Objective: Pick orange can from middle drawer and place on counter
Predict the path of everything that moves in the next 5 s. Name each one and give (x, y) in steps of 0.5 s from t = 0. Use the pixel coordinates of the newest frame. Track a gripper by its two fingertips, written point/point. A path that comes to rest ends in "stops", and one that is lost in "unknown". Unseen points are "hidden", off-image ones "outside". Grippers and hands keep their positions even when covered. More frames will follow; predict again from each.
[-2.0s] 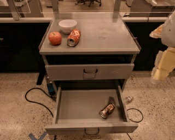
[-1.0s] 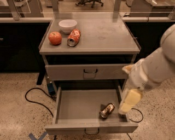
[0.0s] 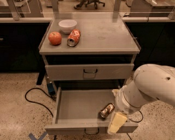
robot gripper with yellow fingers: (111, 132)/(113, 91) (114, 128)/(116, 91) (117, 123)/(119, 90) (122, 120)/(124, 89) (130, 112)/(133, 81) (130, 102)/(134, 71) (130, 99)/(134, 68) (119, 104)/(116, 76) (112, 112)/(103, 85) (112, 114)/(104, 89) (113, 117)/(107, 94)

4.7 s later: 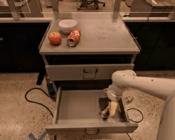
crushed orange can: (107, 110) (107, 111) (107, 112) (107, 113) (108, 117) (108, 118) (106, 117) stops
robot gripper with yellow fingers: (112, 115)/(104, 90) (113, 118)/(107, 95) (113, 122)/(106, 100) (113, 122)/(105, 105) (113, 122)/(106, 111) (112, 121)/(107, 113) (109, 115)/(107, 113) (101, 108)/(100, 107) (99, 107)/(98, 105) (101, 109)/(99, 104) (101, 113)/(98, 99)

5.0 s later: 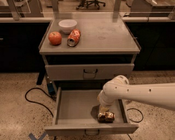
crushed orange can: (106, 117) (106, 117) (106, 116) (106, 116) (106, 116) (106, 116) (106, 116) (106, 116) (106, 115) (105, 114) (105, 110)
gray drawer with metal handle: (91, 112) (91, 112) (91, 112) (91, 112) (91, 112) (91, 112) (91, 112) (91, 111) (91, 111) (91, 110) (91, 106)
robot gripper with yellow fingers: (101, 113)/(98, 99) (103, 119)/(97, 93) (108, 120)/(102, 90) (111, 118)/(107, 89) (111, 118)/(107, 91) (109, 119)/(106, 93) (107, 120)/(105, 95) (107, 120)/(105, 100) (106, 120)/(105, 105) (106, 119)/(105, 107) (106, 116)/(105, 106)

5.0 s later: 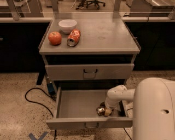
crushed orange can: (105, 110) (103, 106) (101, 97) (103, 86) (103, 85) (107, 83) (115, 78) (112, 72) (109, 54) (109, 48) (110, 52)
robot gripper with yellow fingers: (106, 116)/(105, 106) (105, 112)/(103, 102) (104, 103)/(102, 93) (105, 92)/(103, 81) (105, 90)/(103, 80) (109, 89)/(107, 79) (117, 84)/(115, 73) (114, 78)/(113, 67) (111, 61)/(110, 50) (111, 56)/(110, 44) (112, 59)/(111, 47)

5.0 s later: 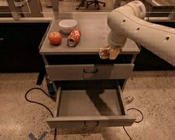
crushed orange can: (110, 52) (110, 52) (110, 53) (110, 53) (110, 52) (111, 43) (113, 20) (114, 6) (115, 1) (114, 10) (109, 20)
robot gripper with yellow fingers: (112, 59)/(111, 47) (112, 60)/(111, 48) (112, 60)/(111, 48) (113, 60)/(111, 48) (112, 59)/(110, 47) (113, 51)/(111, 38) (116, 29)/(115, 15) (117, 16)/(115, 2) (119, 11)/(117, 0) (117, 18)/(115, 6) (112, 27)/(109, 15)

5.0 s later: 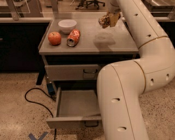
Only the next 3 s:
crushed orange can: (109, 20) (110, 23) (109, 30) (109, 30) (109, 30) (110, 32) (112, 33)
robot gripper with yellow fingers: (112, 27)/(109, 15) (113, 30)/(110, 18) (112, 36)/(108, 24) (112, 36)/(108, 24) (112, 37)/(108, 24) (113, 37)/(107, 18) (113, 38)/(107, 13)

